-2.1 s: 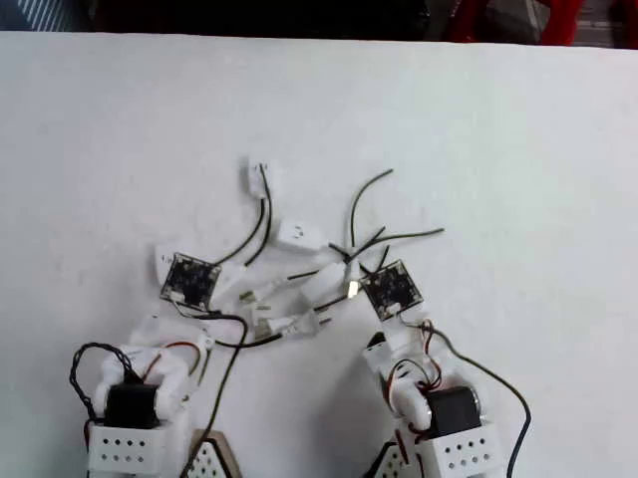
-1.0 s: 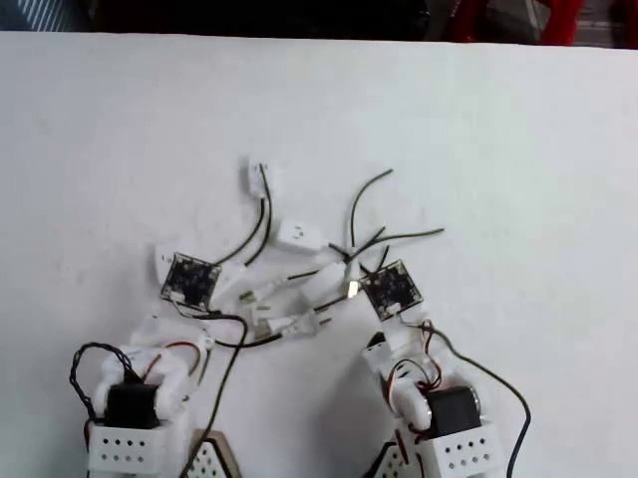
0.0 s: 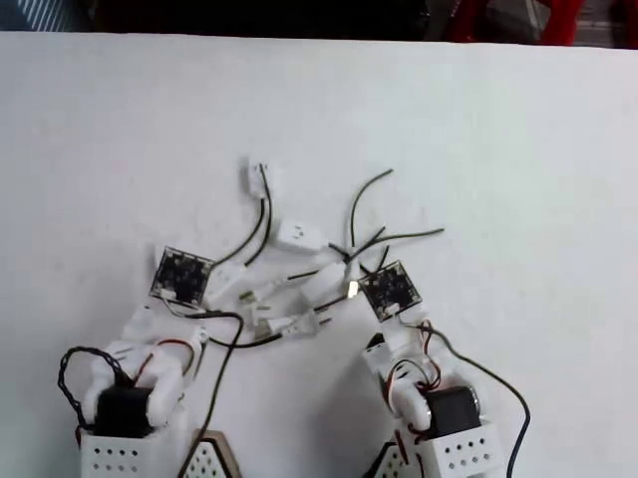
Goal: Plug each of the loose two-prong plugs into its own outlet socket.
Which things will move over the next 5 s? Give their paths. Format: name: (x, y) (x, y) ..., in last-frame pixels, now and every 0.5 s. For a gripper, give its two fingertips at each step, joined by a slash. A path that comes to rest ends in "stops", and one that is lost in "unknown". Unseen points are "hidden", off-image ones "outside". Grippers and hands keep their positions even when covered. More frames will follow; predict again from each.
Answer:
white two-prong plug with black cord: (353, 271) (353, 271) (353, 271) (353, 271) (353, 271) (353, 271) hidden hidden hidden (360, 241) (322, 256)
white outlet socket with black cord: (323, 282) (323, 282) (323, 282) (323, 282) (323, 282) (323, 282) (313, 290) (312, 291) (305, 295) (285, 290) (285, 290)
left gripper: (186, 317)/(194, 320) (178, 298)/(186, 301) (178, 291)/(186, 294) (179, 292)/(187, 295) (179, 292)/(187, 295) (179, 292)/(187, 295) (179, 292)/(187, 295) (179, 292)/(187, 295) (179, 292)/(187, 295) (177, 287)/(185, 290) (166, 252)/(173, 253)
right gripper: (374, 336)/(381, 333) (394, 304)/(401, 302) (401, 282)/(409, 279) (379, 275)/(394, 270) (352, 266)/(376, 258) (338, 273)/(366, 263) (333, 277)/(360, 267) (337, 280)/(358, 272) (344, 275)/(358, 270) (351, 245)/(367, 237) (312, 260)/(329, 250)

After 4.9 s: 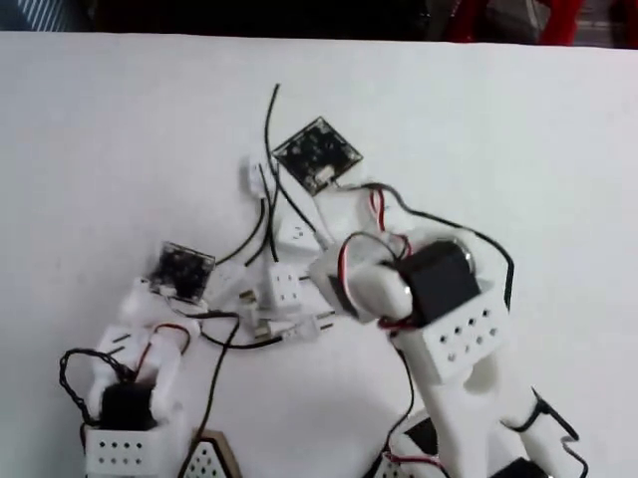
white two-prong plug with black cord: (333, 255) (295, 263) (288, 276) (283, 280) (277, 282) (293, 264) (312, 247) (321, 241) stops
white outlet socket with black cord: (225, 280) (225, 280) (225, 280) (225, 280) (225, 280) (225, 280) (225, 280) (225, 280) (223, 272) (220, 263) (223, 253)
white outlet socket with black cord: (260, 178) (260, 178) (260, 178) (260, 178) (260, 178) (260, 178) (260, 178) (260, 178) (259, 171) (259, 162) (258, 158)
left gripper: (169, 267)/(177, 269) (165, 213)/(176, 213) (191, 200)/(215, 202) (238, 214)/(267, 223) (273, 240)/(299, 256) (210, 229)/(239, 238) (179, 230)/(206, 241) (203, 256)/(226, 277) (212, 255)/(234, 278) (217, 248)/(238, 269) (214, 231)/(238, 251)
right gripper: (323, 259)/(340, 249) (283, 265)/(299, 254) (272, 273)/(288, 262) (269, 281)/(285, 270) (267, 285)/(283, 275) (282, 265)/(298, 257) (301, 246)/(317, 240) (312, 239)/(329, 232) stops

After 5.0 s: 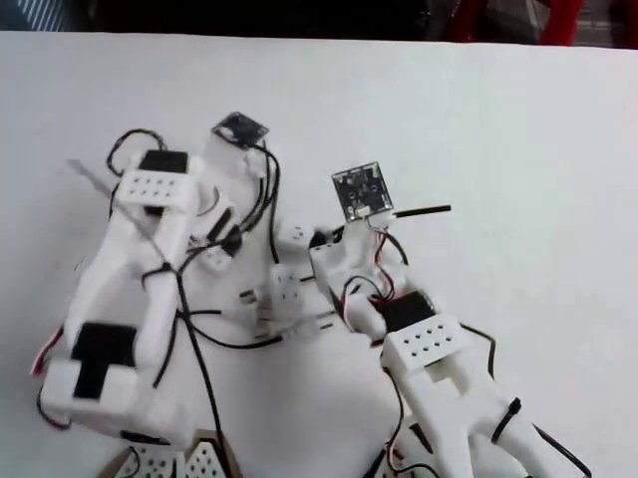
white two-prong plug with black cord: (323, 240) (323, 240) (301, 237) (229, 250) (213, 254) (217, 252) (216, 252) hidden hidden hidden hidden
white outlet socket with black cord: (223, 253) (225, 251) (225, 250) hidden hidden hidden hidden hidden hidden (225, 268) (224, 270)
left gripper: (214, 231)/(238, 251) (165, 215)/(203, 218) (120, 209)/(173, 201) (68, 224)/(119, 204) (57, 228)/(107, 205) stops
right gripper: (314, 237)/(331, 231) (314, 237)/(331, 231) (282, 225)/(299, 220) (214, 248)/(228, 239) (202, 259)/(215, 248) (209, 258)/(222, 247) (208, 258)/(221, 247) (207, 258)/(220, 247) (209, 264)/(222, 253) (210, 268)/(223, 257) (209, 271)/(222, 260)

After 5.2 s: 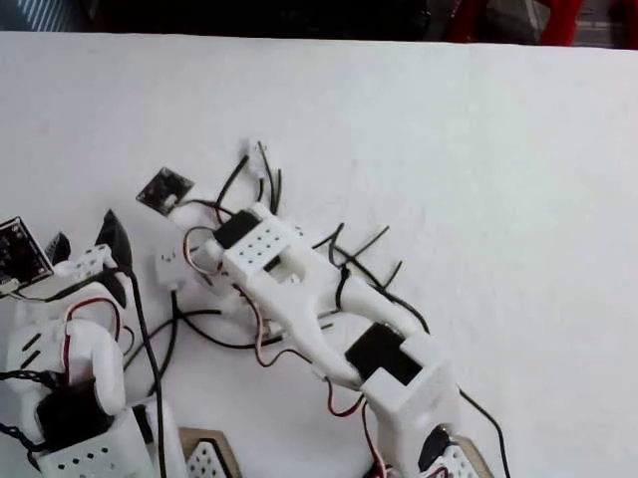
white two-prong plug with black cord: hidden hidden (351, 134) hidden (335, 153) stops
white outlet socket with black cord: (223, 271) (281, 214) (338, 158) (352, 150) (347, 156) stops
white two-prong plug with black cord: (244, 315) (246, 317) (248, 319) (248, 320) (248, 320) (248, 320) (248, 320) hidden (244, 347) (280, 334) (324, 318)
right gripper: (208, 272)/(221, 261) (264, 215)/(279, 207) (320, 158)/(336, 152) (338, 150)/(357, 145) (329, 163)/(354, 156) (281, 227)/(305, 216) (240, 292)/(259, 274) (231, 332)/(246, 310) (236, 348)/(246, 333) (272, 332)/(285, 321) (316, 309)/(334, 299)

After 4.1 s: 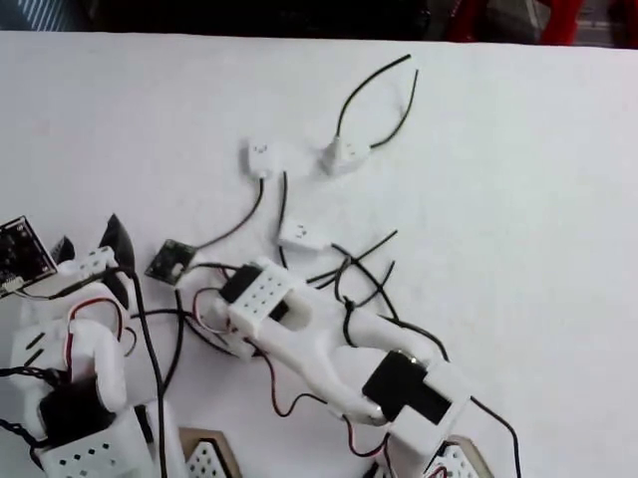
white two-prong plug with black cord: (244, 347) (288, 331) (333, 315) (377, 299) (377, 299) (374, 302) (370, 303) (346, 301) (308, 300) (269, 299) (277, 283)
left gripper: (66, 235)/(114, 213) (66, 235)/(114, 213) (67, 235)/(115, 213) (68, 235)/(116, 213) (68, 235)/(116, 213) (68, 235)/(116, 213) (68, 235)/(116, 213) (93, 234)/(141, 217) (134, 232)/(182, 224) (176, 230)/(224, 230) (186, 228)/(233, 232)
right gripper: (237, 351)/(246, 338) (281, 328)/(295, 316) (325, 305)/(344, 295) (369, 282)/(393, 274) (354, 292)/(381, 283) (355, 300)/(382, 291) (359, 301)/(379, 295) (336, 300)/(352, 294) (296, 299)/(312, 290) (255, 297)/(271, 287) (260, 278)/(277, 269)

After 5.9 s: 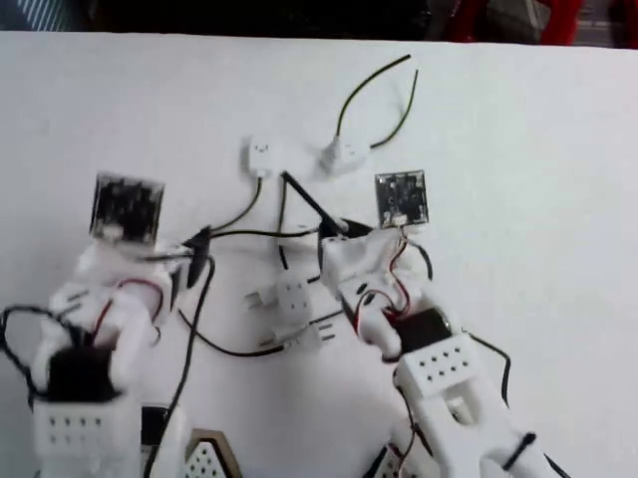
white two-prong plug with black cord: (344, 236) (375, 227) (383, 223) stops
left gripper: (167, 224)/(210, 227) (207, 182)/(242, 189) (240, 163)/(270, 171) (240, 168)/(265, 176) (237, 168)/(260, 177) (232, 181)/(255, 193) (232, 244)/(252, 259) (225, 271)/(245, 288) (205, 268)/(227, 287) (204, 261)/(227, 280) (208, 253)/(231, 272)
right gripper: (324, 223)/(341, 218) (351, 209)/(368, 210) (359, 205)/(376, 208) stops

